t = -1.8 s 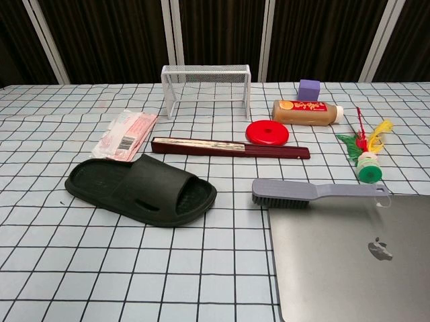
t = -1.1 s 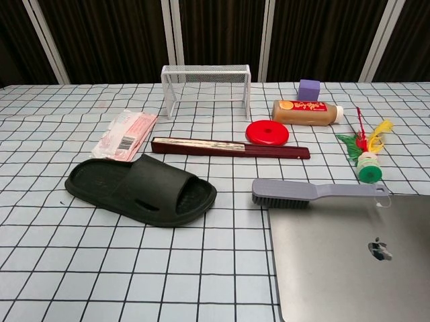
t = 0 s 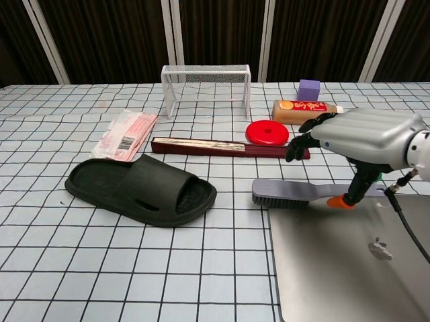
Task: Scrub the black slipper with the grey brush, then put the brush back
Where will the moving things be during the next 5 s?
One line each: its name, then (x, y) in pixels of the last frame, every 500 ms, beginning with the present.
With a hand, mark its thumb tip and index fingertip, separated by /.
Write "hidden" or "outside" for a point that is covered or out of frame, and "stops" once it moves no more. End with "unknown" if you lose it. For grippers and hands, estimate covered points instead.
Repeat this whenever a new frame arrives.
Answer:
grey brush: (312, 193) (312, 193) (312, 193) (312, 194) (310, 194) (304, 190) (293, 183) (268, 171) (245, 165) (233, 163) (220, 160)
left robot hand: outside outside outside outside outside outside outside outside (27, 191)/(70, 158) (42, 209)/(82, 182) (43, 214)/(81, 188)
right robot hand: (328, 202)/(288, 160) (309, 206)/(276, 169) (296, 209)/(269, 178) (293, 209)/(273, 185) (291, 208)/(275, 187) (285, 205)/(270, 182) (275, 198)/(259, 175) (250, 188)/(234, 162) (227, 181)/(211, 155) (215, 178)/(200, 154) (203, 175)/(189, 150)

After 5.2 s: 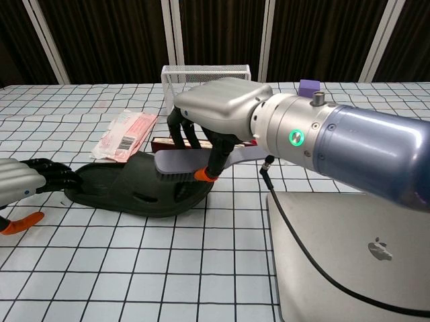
grey brush: (212, 160) (180, 164) (181, 172) (183, 169) (205, 154) (181, 176) (161, 176) (175, 179) (203, 166) (225, 154) (235, 140)
black slipper: (141, 185) (142, 187) (141, 187) (140, 188) (142, 187) (142, 188) (153, 194) (156, 196) (157, 186) (154, 183) (151, 183)
left robot hand: (44, 215)/(82, 188) (45, 213)/(83, 187) (46, 213)/(84, 188) (48, 213)/(85, 188) (48, 214)/(85, 188) (51, 213)/(87, 188) (58, 214)/(97, 190) (60, 216)/(98, 192) (60, 219)/(98, 193) (57, 219)/(95, 193) (52, 224)/(92, 191)
right robot hand: (195, 174)/(181, 149) (163, 179)/(150, 153) (163, 189)/(150, 164) (163, 187)/(148, 164) (181, 178)/(169, 149) (162, 193)/(146, 168) (138, 195)/(121, 168) (152, 197)/(136, 171) (181, 186)/(167, 158) (203, 173)/(189, 146) (210, 157)/(196, 131)

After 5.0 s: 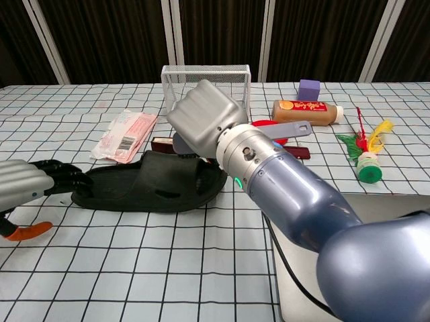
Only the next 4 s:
grey brush: (235, 140) (286, 124) (338, 139) (355, 172) (355, 176) (348, 179) (334, 172) stops
left robot hand: (52, 224)/(92, 191) (32, 202)/(82, 144) outside outside outside outside outside outside outside
right robot hand: (210, 157)/(196, 131) (258, 140)/(249, 113) (307, 149)/(300, 122) (331, 181)/(317, 152) (329, 188)/(309, 160) (319, 193)/(290, 150) (314, 199)/(277, 149) (319, 196)/(280, 137) outside

